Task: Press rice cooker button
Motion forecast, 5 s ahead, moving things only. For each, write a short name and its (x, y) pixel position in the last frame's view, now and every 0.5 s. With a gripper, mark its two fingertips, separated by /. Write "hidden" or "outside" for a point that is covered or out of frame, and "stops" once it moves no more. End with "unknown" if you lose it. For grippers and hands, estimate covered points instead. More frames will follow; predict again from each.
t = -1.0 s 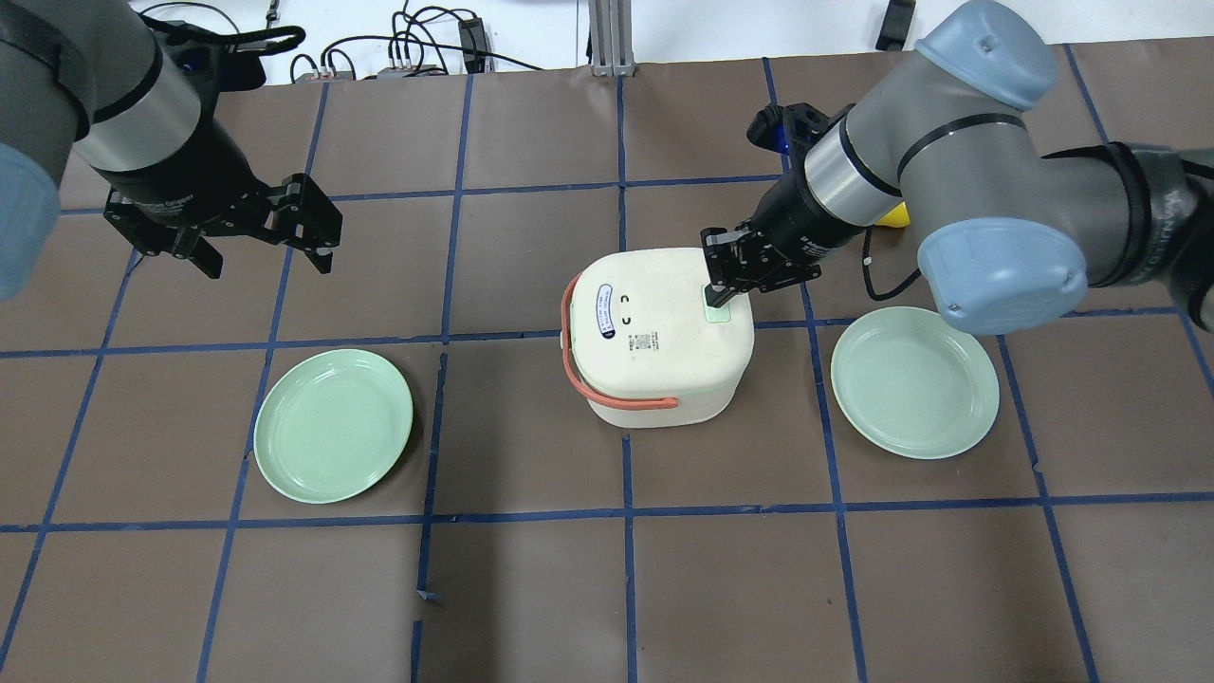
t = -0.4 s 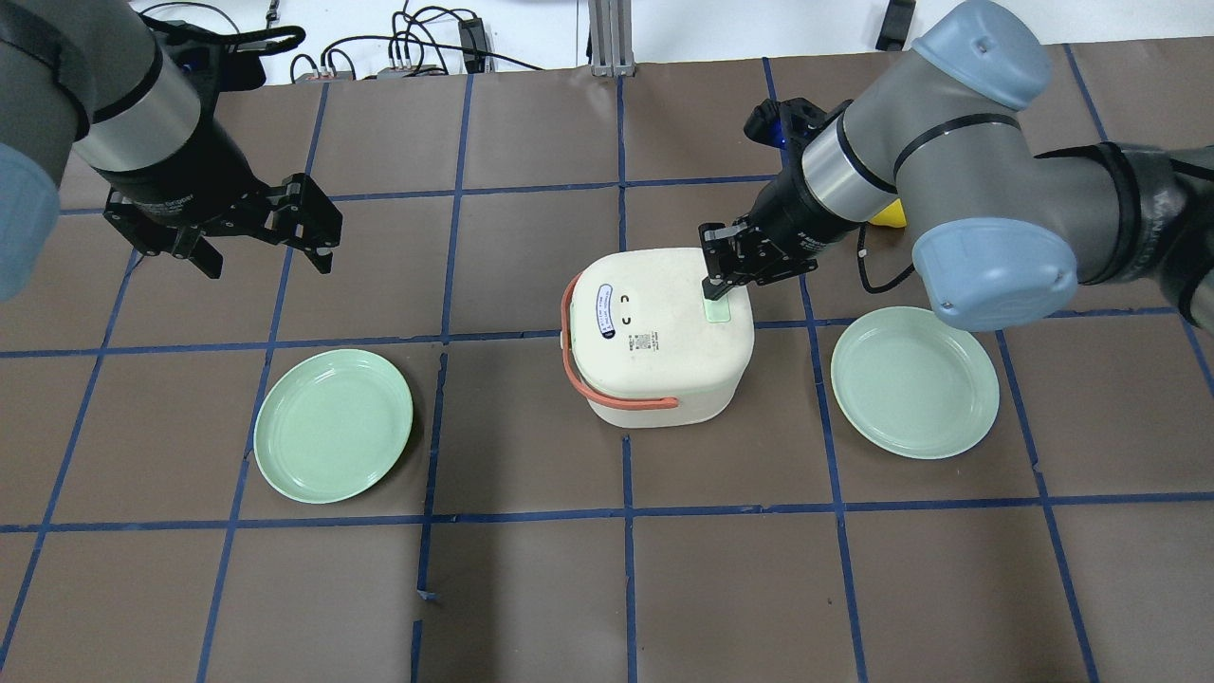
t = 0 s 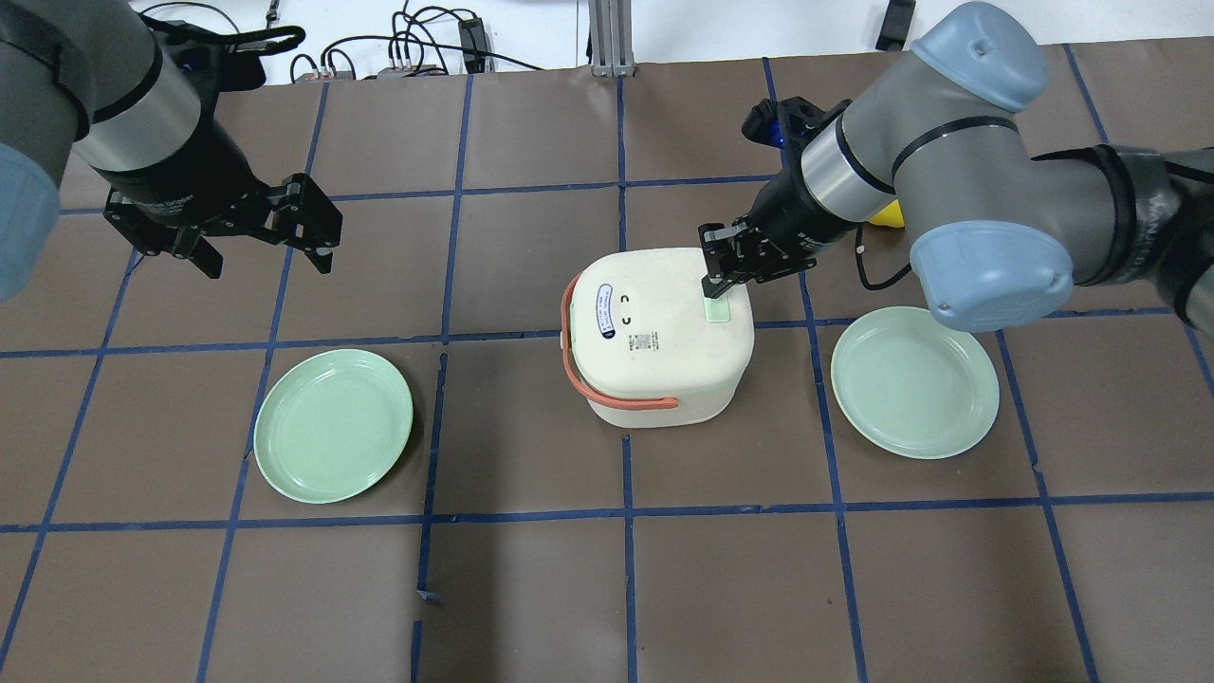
robot's right gripper: (711, 287)/(711, 287) (712, 294)/(713, 294) (715, 296)/(716, 296) (716, 300)/(717, 300) (716, 303)/(717, 303) (716, 288)/(725, 288) (732, 242)/(800, 240) (756, 220)/(839, 215) (786, 182)/(875, 181) (800, 197)/(893, 198) (846, 175)/(946, 179)

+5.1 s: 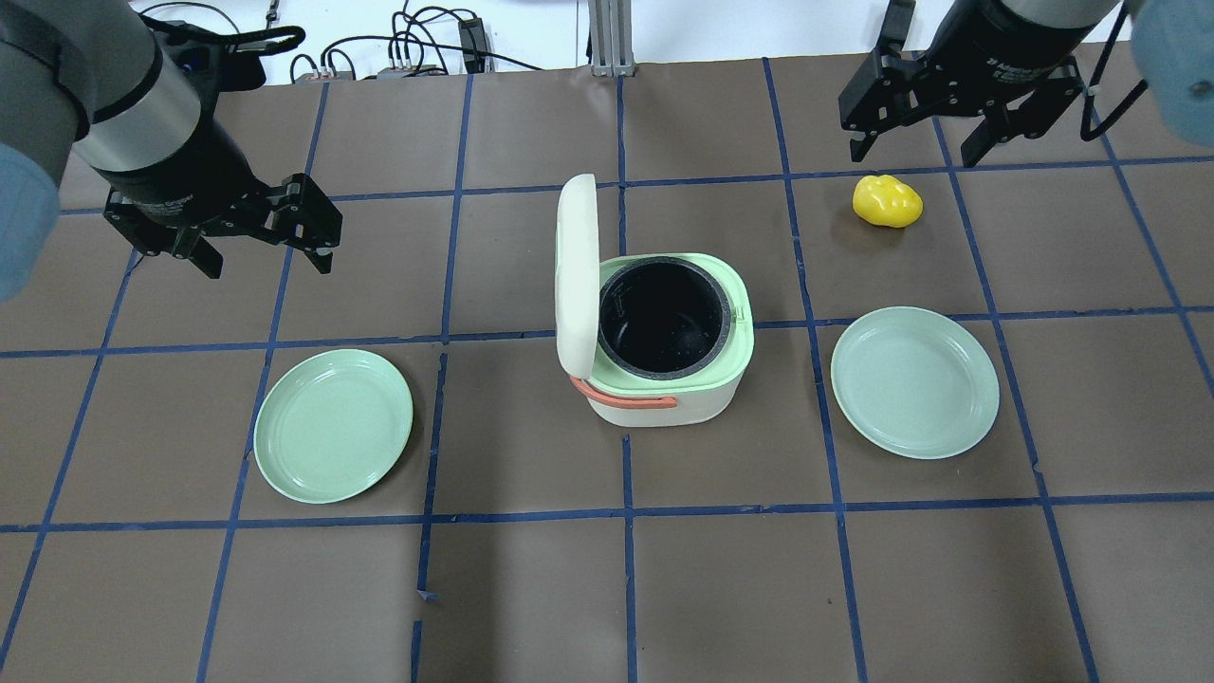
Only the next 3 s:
robot's right gripper: (857, 156)/(959, 161) (868, 147)/(974, 152) (849, 149)/(954, 152) (810, 155)/(910, 154) (790, 158)/(888, 154) (789, 196)/(885, 191) (820, 235)/(919, 228)

